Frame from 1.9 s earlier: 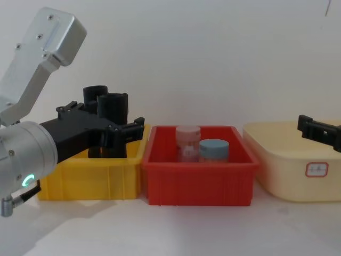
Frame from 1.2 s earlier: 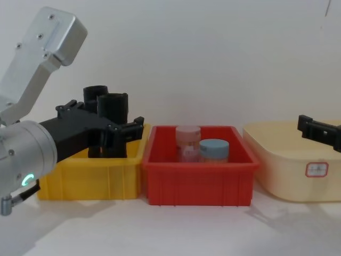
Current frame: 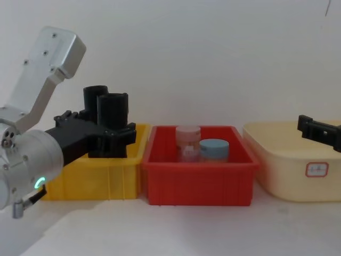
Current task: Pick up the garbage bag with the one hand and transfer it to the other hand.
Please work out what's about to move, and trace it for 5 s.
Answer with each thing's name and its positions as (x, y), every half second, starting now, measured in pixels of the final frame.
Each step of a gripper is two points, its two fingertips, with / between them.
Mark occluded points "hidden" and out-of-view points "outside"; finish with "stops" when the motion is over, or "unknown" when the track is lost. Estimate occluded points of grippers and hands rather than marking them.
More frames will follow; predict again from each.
black garbage bag roll: (113, 140) (113, 140) (115, 140) (121, 133) (132, 95) (159, 66) (214, 59) (261, 67) (283, 71) (289, 72) (291, 72)
robot's left gripper: (90, 111)/(133, 125) (95, 110)/(137, 122) (105, 110)/(141, 121) (116, 112)/(136, 118) (119, 72)/(138, 80) (158, 31)/(178, 40) (216, 26)/(236, 33) (267, 37)/(289, 41) (284, 39)/(307, 42) (290, 40)/(312, 42) (291, 40)/(314, 43)
robot's right gripper: (299, 124)/outside (299, 124)/outside (299, 124)/outside (299, 124)/outside (299, 124)/outside (299, 124)/outside (299, 124)/outside (299, 124)/outside (299, 124)/outside (288, 114)/(336, 106) (271, 103)/(319, 98)

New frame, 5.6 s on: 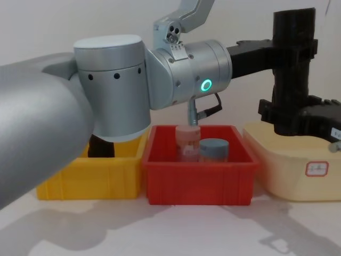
black garbage bag roll: (292, 72) (292, 72) (292, 72) (298, 69) (304, 66) hidden hidden hidden hidden hidden hidden
robot's left gripper: (292, 40)/(314, 42) (292, 40)/(314, 42) (292, 40)/(314, 42) (291, 40)/(316, 42) (281, 39)/(327, 44) (279, 39)/(329, 44) (279, 39)/(329, 44) (266, 38)/(315, 43) (220, 36)/(267, 43) (160, 33)/(208, 40) (94, 25)/(144, 35)
robot's right gripper: (260, 108)/(306, 102) (259, 107)/(301, 101) (267, 101)/(292, 98) (269, 96)/(294, 95) (274, 93)/(300, 92) (305, 91)/(330, 91) outside outside (324, 46)/outside (265, 45)/(306, 46) (224, 79)/(265, 80)

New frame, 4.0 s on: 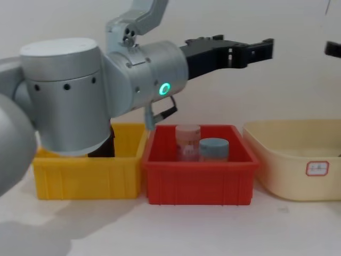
toothpick jar with blue lid: (214, 164) (214, 164) (214, 164) (214, 164) (214, 164) (214, 164) (214, 164) (214, 153) (215, 142) (228, 114) (257, 76)
robot's left gripper: (220, 36)/(267, 43) (160, 33)/(208, 40) (94, 25)/(144, 35) (22, 15)/(80, 27) outside/(27, 20) outside/(10, 17) outside/(5, 16) stops
robot's right gripper: (324, 46)/outside (265, 45)/(306, 46) (224, 79)/(265, 80) (211, 104)/(251, 103) (215, 126)/(253, 121) (211, 140)/(247, 134) (200, 145)/(235, 138) (199, 148)/(229, 142) (202, 144)/(224, 139) (207, 92)/(231, 89) (250, 53)/(274, 51)

